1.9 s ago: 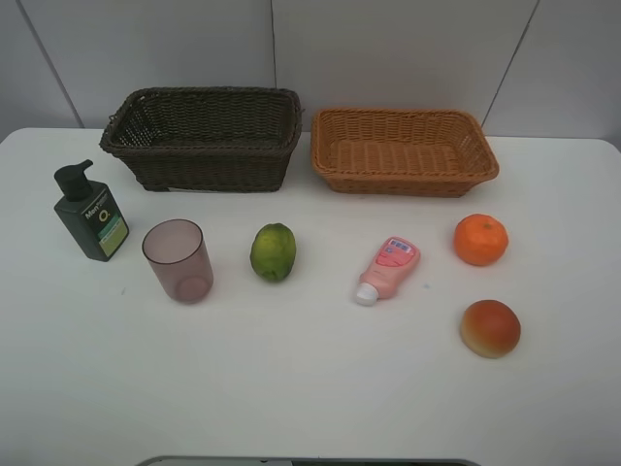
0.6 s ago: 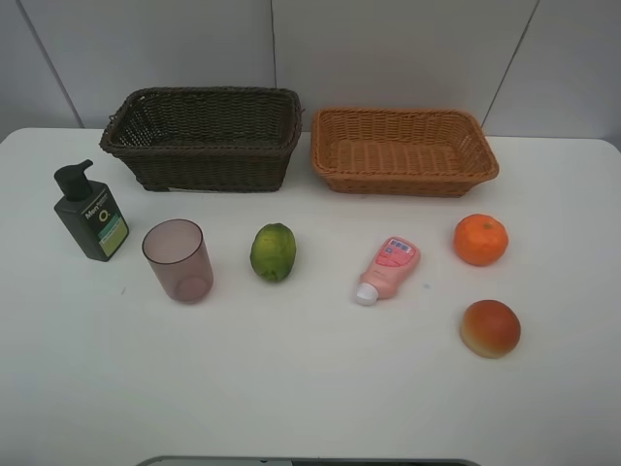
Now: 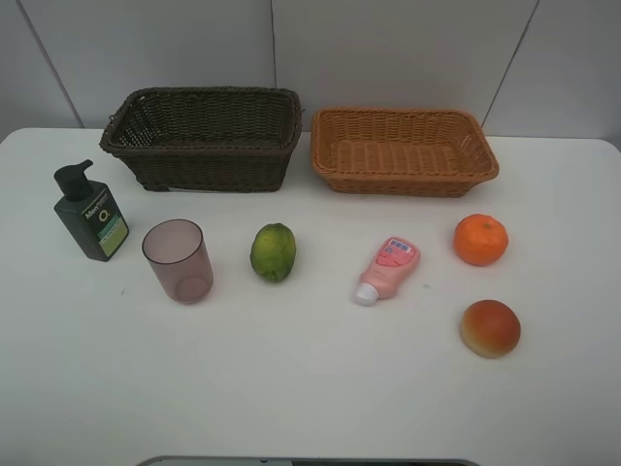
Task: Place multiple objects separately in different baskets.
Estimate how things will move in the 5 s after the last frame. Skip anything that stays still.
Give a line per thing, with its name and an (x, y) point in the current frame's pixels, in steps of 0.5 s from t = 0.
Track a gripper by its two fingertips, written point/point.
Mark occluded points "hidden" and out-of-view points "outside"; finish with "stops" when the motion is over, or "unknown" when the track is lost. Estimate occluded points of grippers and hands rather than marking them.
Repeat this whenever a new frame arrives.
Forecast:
orange: (480, 240) (480, 240) (480, 240) (480, 240) (480, 240) (479, 240) (477, 240) (475, 241) (473, 241) (475, 237) (478, 173)
black robot gripper: outside outside outside outside (471, 207)/(536, 209) (457, 220)/(522, 222) (449, 233)/(512, 234) (441, 245)/(502, 246) (442, 248)/(499, 247) (443, 245)/(501, 244) (446, 186)/(506, 172)

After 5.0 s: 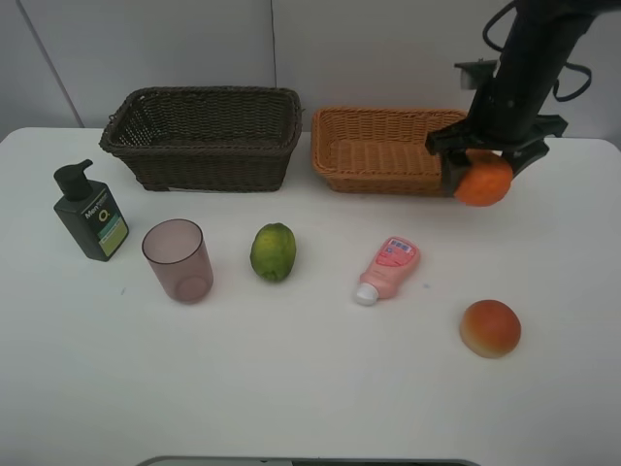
orange: (482, 179) (434, 114) (398, 131) (392, 145) (389, 151) stops
black robot gripper: (449, 191)/(510, 178) (403, 129)/(461, 113) (372, 143)/(422, 131) (365, 154)/(414, 146) (361, 145)/(413, 137) (316, 131)/(376, 122) (258, 173)/(325, 161) (244, 227)/(315, 211) (239, 232)/(311, 225) (239, 249)/(310, 244) (244, 264)/(306, 260)

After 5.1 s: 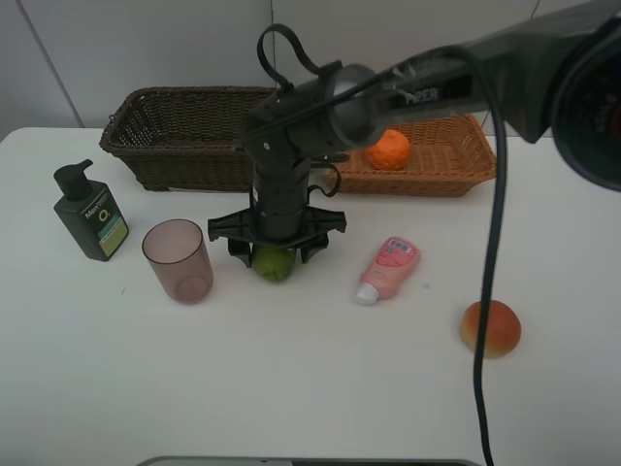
green mango: (274, 252) (275, 254) (276, 254) (330, 197) (398, 149) (441, 135) (442, 142) (435, 149) (430, 153) stops
black robot gripper: (248, 267)/(304, 262) (251, 271)/(300, 266) (251, 271)/(300, 266) (303, 213)/(353, 204) (371, 162)/(420, 154) (416, 147)/(462, 143) (418, 152)/(461, 150) (418, 145)/(466, 146) (430, 158)/(485, 162) (458, 222)/(525, 223) (474, 285)/(550, 289)

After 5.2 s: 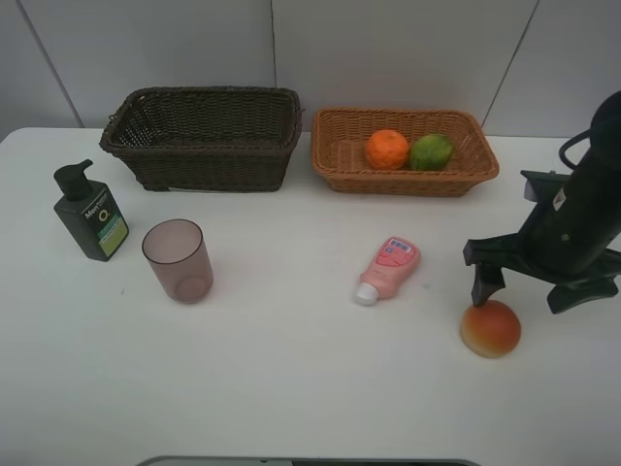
black robot gripper: (477, 306)/(554, 313) (454, 290)/(529, 300) (450, 282)/(525, 294) (445, 288)/(517, 299) (442, 290)/(512, 301) (443, 290)/(514, 301) (451, 299)/(523, 310) (456, 311)/(529, 322) (454, 322)/(527, 333) (456, 330)/(523, 339) (461, 331)/(522, 336)

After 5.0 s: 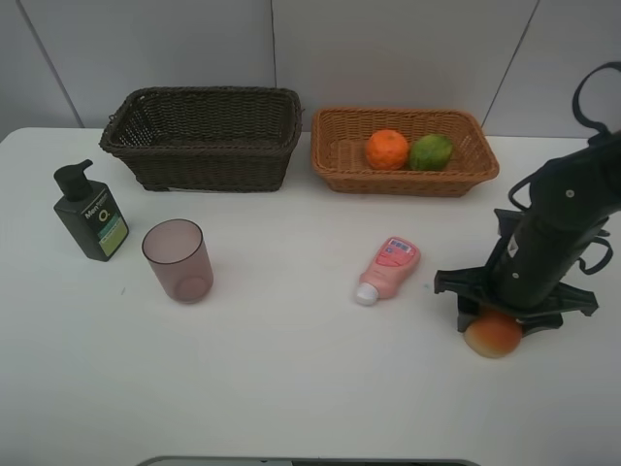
red-yellow peach: (493, 329) (492, 285) (427, 186) (377, 130) (357, 136) (353, 150) (348, 157) stops
black robot gripper: (461, 331)/(522, 336) (459, 293)/(520, 288) (399, 193)/(455, 186) (352, 134)/(402, 127) (333, 136)/(381, 131) (331, 145)/(384, 142) (344, 169)/(404, 165) (371, 217)/(439, 209) (378, 226)/(449, 245) (367, 241)/(434, 263) (360, 259)/(422, 279)

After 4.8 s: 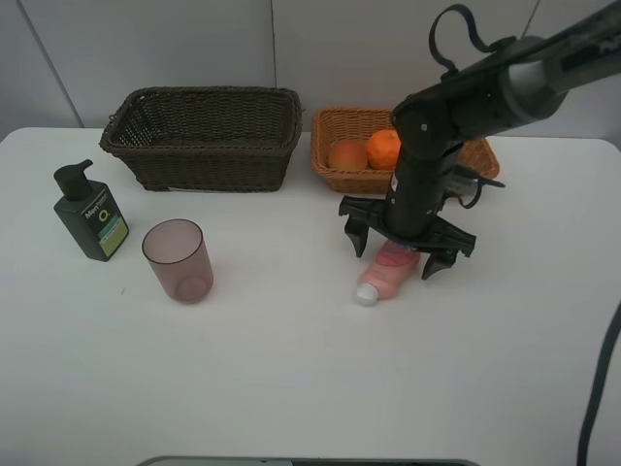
pink bottle with white cap: (389, 270) (389, 270) (389, 271) (384, 252) (351, 180) (274, 96) (218, 61) (223, 92) (231, 114) (228, 142) (213, 141)
black robot gripper: (359, 257)/(424, 279) (363, 263)/(418, 281) (367, 268)/(412, 283) (362, 256)/(404, 264) (326, 192)/(371, 186) (250, 100)/(294, 97) (196, 58)/(237, 60) (204, 98)/(238, 98) (212, 121)/(246, 121) (214, 121)/(269, 121) (246, 105)/(306, 110)

